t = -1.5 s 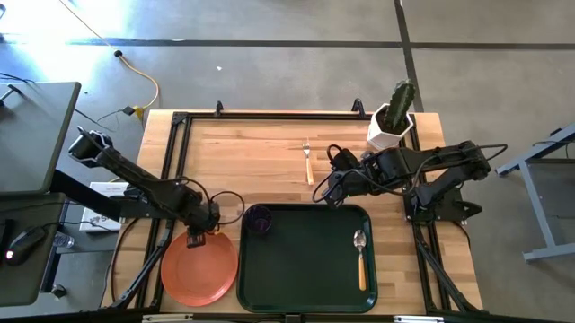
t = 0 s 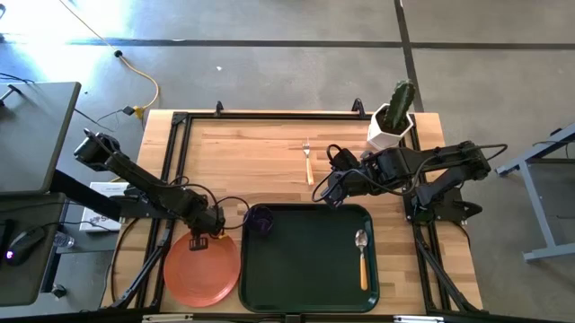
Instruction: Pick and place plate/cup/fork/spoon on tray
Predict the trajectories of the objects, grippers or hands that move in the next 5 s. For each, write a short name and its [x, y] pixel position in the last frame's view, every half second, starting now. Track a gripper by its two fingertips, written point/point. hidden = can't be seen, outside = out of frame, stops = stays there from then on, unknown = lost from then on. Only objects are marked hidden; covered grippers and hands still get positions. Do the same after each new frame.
orange plate: [202, 267] [201, 265] [200, 263] [198, 256] [203, 245] [225, 230] [251, 218] [260, 221] [270, 225] [279, 227] [288, 223]
robot's left gripper: [205, 228]/[205, 229] [203, 228]/[203, 228] [199, 224]/[199, 224] [196, 214]/[196, 214] [198, 206]/[198, 206] [213, 187]/[213, 187] [236, 176]/[236, 176] [247, 186]/[247, 186] [247, 196]/[247, 196] [247, 198]/[247, 198] [253, 196]/[253, 196]
robot's right gripper: [332, 181]/[338, 176] [332, 181]/[338, 176] [332, 181]/[339, 176] [332, 179]/[339, 175] [332, 178]/[339, 175] [331, 170]/[338, 168] [332, 168]/[338, 164] [331, 179]/[339, 172] [320, 190]/[326, 183] [314, 193]/[319, 185] [315, 191]/[319, 183]

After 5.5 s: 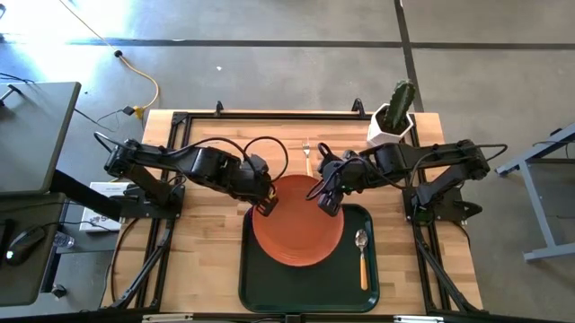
orange plate: [297, 220] [299, 217] [301, 218] [313, 221] [322, 225] [321, 235] [319, 244] [316, 251] [313, 255] [309, 259] [307, 260]
robot's right gripper: [320, 190]/[325, 182] [324, 185]/[324, 185] [324, 185]/[324, 185] [325, 185]/[325, 185] [339, 187]/[339, 187] [351, 192]/[351, 192] [347, 208]/[347, 208] [335, 227]/[335, 227] [329, 235]/[329, 235] stops

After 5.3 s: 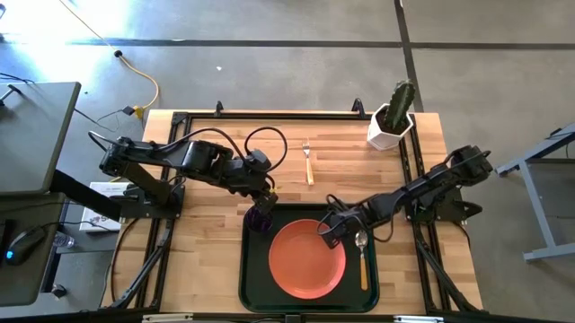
robot's left gripper: [268, 187]/[273, 192] [268, 187]/[273, 192] [269, 183]/[273, 189] [269, 171]/[271, 177] [253, 141]/[255, 149] [237, 120]/[240, 127] [231, 106]/[234, 113] [224, 97]/[228, 104] stops
robot's right gripper: [328, 234]/[329, 233] [327, 234]/[329, 232] [330, 230]/[332, 229] [326, 229]/[329, 229] [316, 201]/[319, 201] [315, 178]/[318, 177] [299, 149]/[305, 147] [296, 113]/[302, 110] [305, 140]/[312, 138] [303, 155]/[310, 153] [305, 165]/[311, 162]

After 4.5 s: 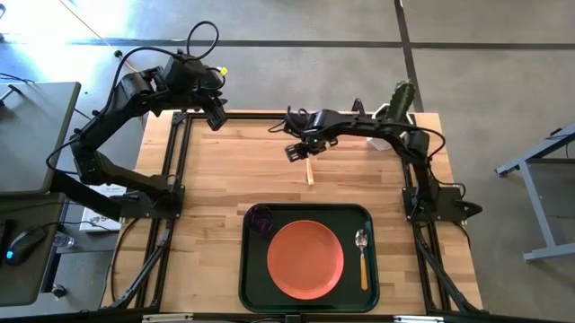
fork with wooden handle: [308, 163] [308, 163] [308, 163] [309, 163] [308, 164] [307, 165] [317, 163] [337, 178] [340, 195] [348, 220] [354, 243]
robot's right gripper: [303, 155]/[310, 153] [305, 165]/[311, 162] [305, 165]/[311, 162] [307, 164]/[308, 164] [307, 166]/[307, 165] [302, 166]/[303, 166] [312, 159]/[313, 159] [337, 179]/[338, 179] [339, 197]/[340, 197] [346, 222]/[347, 222] [356, 244]/[357, 244]

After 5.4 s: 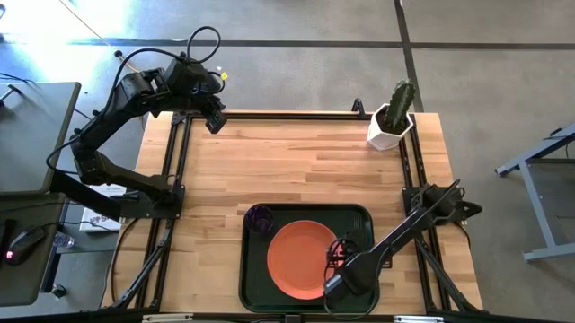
robot's left gripper: [220, 101]/[224, 106] [220, 101]/[224, 106] [220, 100]/[224, 106] [220, 100]/[224, 106] [220, 100]/[224, 106] [220, 100]/[224, 106] [220, 100]/[224, 106] [220, 100]/[224, 106] [223, 106]/[227, 111] [227, 123]/[231, 128] [241, 142]/[244, 148]
robot's right gripper: [357, 251]/[359, 251] [354, 257]/[355, 257] [353, 261]/[354, 261] [351, 260]/[352, 260] [349, 259]/[351, 259] [349, 260]/[353, 260] [352, 258]/[358, 259] [351, 258]/[358, 258] [342, 224]/[348, 223] [341, 184]/[347, 182] [365, 156]/[371, 152]

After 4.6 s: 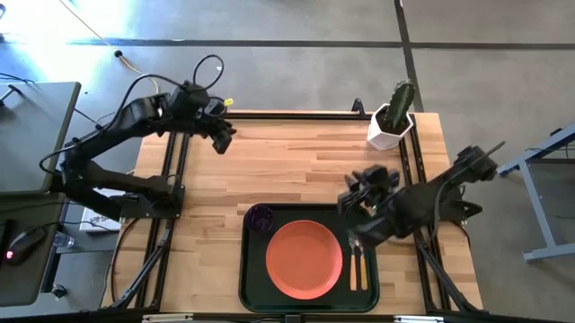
robot's left gripper: [231, 126]/[235, 131] [240, 148]/[243, 154] [233, 170]/[234, 176] [229, 177]/[229, 183] stops
robot's right gripper: [345, 177]/[351, 174] [370, 153]/[375, 149] [380, 143]/[385, 139] [378, 142]/[383, 139] [378, 142]/[383, 139] [398, 130]/[403, 126] [393, 149]/[396, 145] [380, 167]/[382, 164] [375, 190]/[374, 184] [369, 200]/[368, 194] [363, 206]/[362, 200]

